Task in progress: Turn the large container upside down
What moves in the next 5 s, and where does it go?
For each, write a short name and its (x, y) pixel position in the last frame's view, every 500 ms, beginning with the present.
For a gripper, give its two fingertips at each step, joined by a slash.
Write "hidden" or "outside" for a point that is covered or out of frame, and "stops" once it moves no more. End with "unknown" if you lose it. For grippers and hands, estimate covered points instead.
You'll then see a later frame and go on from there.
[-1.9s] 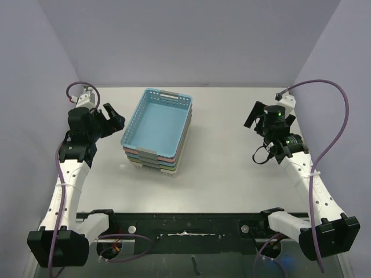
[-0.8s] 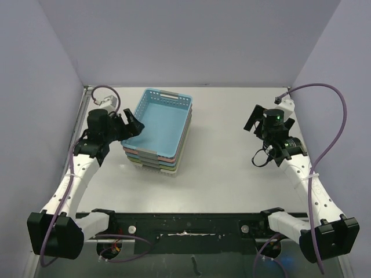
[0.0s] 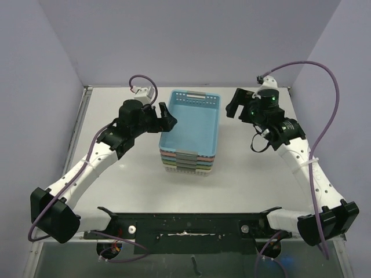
light blue perforated basket: (191, 126) (191, 126) (194, 110) (263, 102) (274, 115) (265, 127) (238, 142) (245, 148) (245, 148) (246, 149) (248, 142)
pink perforated basket: (190, 130) (190, 130) (193, 131) (194, 131) (194, 131) (177, 130) (168, 129) (183, 131) (186, 131) stops
light blue perforated basket: (190, 134) (190, 134) (193, 135) (194, 136) (194, 136) (180, 134) (172, 133) (184, 135) stops
green perforated basket: (189, 138) (189, 138) (193, 139) (194, 139) (194, 139) (183, 138) (175, 137) (184, 139) stops
white perforated basket: (189, 142) (189, 142) (193, 142) (194, 142) (194, 142) (186, 142) (179, 142) (185, 142) stops
robot's left gripper: (160, 120)/(176, 120) (152, 118)/(169, 117) (151, 118)/(169, 118) (158, 114)/(175, 115) (167, 121)/(184, 123) (176, 126)/(193, 127) (149, 101)/(166, 99) (171, 103)/(188, 104) (185, 117)/(201, 119) (181, 117)/(198, 120) (179, 121)/(196, 124)
robot's right gripper: (227, 108)/(248, 112) (216, 123)/(221, 124) (218, 110)/(220, 110) (272, 102)/(274, 103) (298, 120)/(300, 121) (297, 132)/(299, 133) (262, 139)/(264, 140) (254, 132)/(272, 138) (223, 136)/(236, 141) (220, 132)/(229, 135) (228, 132)/(230, 132)

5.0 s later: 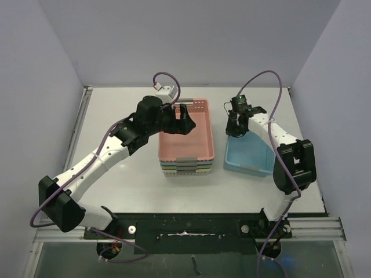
light blue perforated basket: (249, 144) (232, 127) (231, 127) (240, 136) (246, 147) (248, 150) (251, 144) (260, 125) (265, 117) (277, 115) (277, 115)
robot's left gripper: (179, 121)/(195, 124) (182, 120)/(198, 123) (183, 119)/(199, 122) (186, 120)/(202, 123) (190, 123)/(205, 126) (184, 120)/(200, 123) (140, 106)/(157, 104) (140, 113)/(158, 111) (140, 115)/(157, 112) (139, 118)/(157, 116) (142, 121)/(159, 119)
robot's right gripper: (228, 133)/(230, 134) (232, 98)/(233, 99) (234, 119)/(234, 120) (258, 127)/(260, 135) (270, 142)/(274, 155) (225, 134)/(241, 140) (217, 171)/(235, 178) (246, 135)/(261, 146) (240, 119)/(256, 129) (240, 119)/(255, 127) (221, 107)/(238, 112)

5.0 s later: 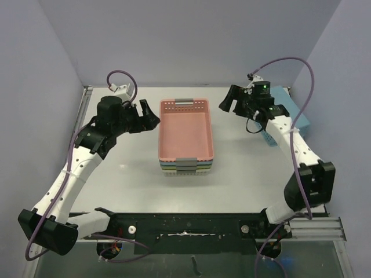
pink perforated basket: (186, 131) (186, 131) (185, 131) (184, 131) (184, 131) (172, 115) (158, 84) (154, 77) (167, 97) (199, 121) (211, 138)
light blue perforated basket: (186, 136) (186, 136) (185, 136) (184, 136) (184, 136) (178, 135) (170, 133) (129, 123) (126, 123) stops
green perforated basket: (186, 139) (186, 139) (185, 139) (184, 139) (184, 139) (178, 139) (170, 137) (130, 126) (126, 126) stops
white perforated basket: (186, 142) (186, 142) (185, 142) (184, 142) (184, 142) (179, 142) (171, 141) (131, 130) (127, 130) stops
robot's left gripper: (142, 121)/(159, 119) (154, 129)/(169, 128) (161, 126)/(167, 126) (158, 123)/(169, 123) (155, 133)/(164, 132) (154, 124)/(155, 124) (128, 89)/(129, 89) (121, 83)/(123, 83) (137, 98)/(139, 98) (179, 120)/(180, 120) (183, 124)/(196, 124)
robot's right gripper: (221, 106)/(237, 111) (205, 122)/(220, 124) (210, 124)/(227, 127) (208, 129)/(223, 132) (207, 131)/(219, 133) (219, 124)/(235, 130) (208, 142)/(213, 144) (160, 131)/(163, 132) (236, 118)/(249, 126) (253, 108)/(271, 117) (243, 116)/(261, 123)

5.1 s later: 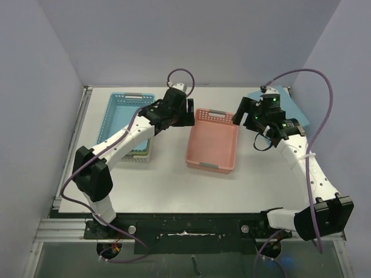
pink perforated basket: (213, 141) (213, 141) (211, 140) (172, 128) (167, 130) (179, 137) (188, 139) (198, 142) (207, 139) (219, 134) (222, 129)
robot's left gripper: (180, 120)/(193, 120) (152, 92)/(167, 90) (151, 99)/(166, 97) (139, 100)/(153, 99) (135, 99)/(150, 98) (140, 100)/(154, 99) (153, 122)/(167, 122) (168, 147)/(183, 146) (187, 133)/(199, 131) (205, 107)/(216, 106) (158, 93)/(169, 90)
robot's right gripper: (233, 119)/(251, 125) (191, 131)/(209, 136) (189, 133)/(192, 134) (166, 116)/(168, 117) (173, 118)/(173, 120) (200, 128)/(200, 133) (220, 122)/(232, 129) (237, 132)/(254, 138) (245, 133)/(263, 139) (222, 146)/(240, 146) (209, 154)/(225, 155)

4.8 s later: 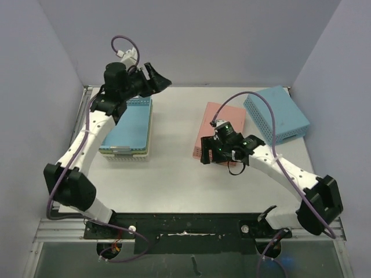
pink perforated basket: (220, 134) (225, 121) (225, 120) (226, 119) (226, 117) (230, 116) (234, 116) stops
light blue perforated basket: (126, 123) (126, 123) (126, 123) (127, 123) (126, 121) (119, 101) (119, 78) (183, 115) (193, 132) (196, 142) (193, 144)
robot's left gripper: (161, 86)/(172, 83) (150, 107)/(162, 104) (135, 107)/(150, 104) (134, 121)/(149, 119) (145, 126)/(148, 126) (139, 113)/(140, 113) (131, 84)/(133, 84) (181, 114)/(181, 114) (190, 128)/(190, 127) (187, 137)/(188, 131) (172, 141)/(179, 135)
robot's right gripper: (202, 160)/(218, 158) (220, 135)/(236, 138) (191, 127)/(206, 126) (206, 115)/(221, 115) (199, 117)/(216, 116) (185, 132)/(200, 130) (199, 121)/(214, 121) (252, 105)/(269, 112) (241, 114)/(258, 120) (231, 117)/(249, 121) (194, 129)/(210, 131)

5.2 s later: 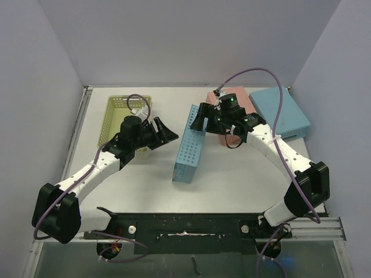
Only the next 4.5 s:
light blue perforated basket: (190, 144) (189, 144) (187, 144) (185, 143) (185, 142) (188, 141) (192, 147) (194, 152) stops
robot's left gripper: (169, 140)/(178, 136) (167, 134)/(178, 132) (177, 135)/(181, 136) (166, 130)/(167, 129) (156, 128)/(157, 127) (163, 143)/(164, 143) (164, 129)/(179, 131) (135, 123)/(150, 123) (140, 128)/(142, 128) (136, 102)/(137, 102)
robot's right gripper: (191, 127)/(206, 130) (188, 128)/(203, 131) (212, 119)/(226, 126) (207, 130)/(218, 139) (211, 129)/(223, 138) (217, 128)/(228, 137) (219, 128)/(231, 137) (216, 129)/(229, 137) (187, 158)/(203, 154) (192, 166)/(209, 161)

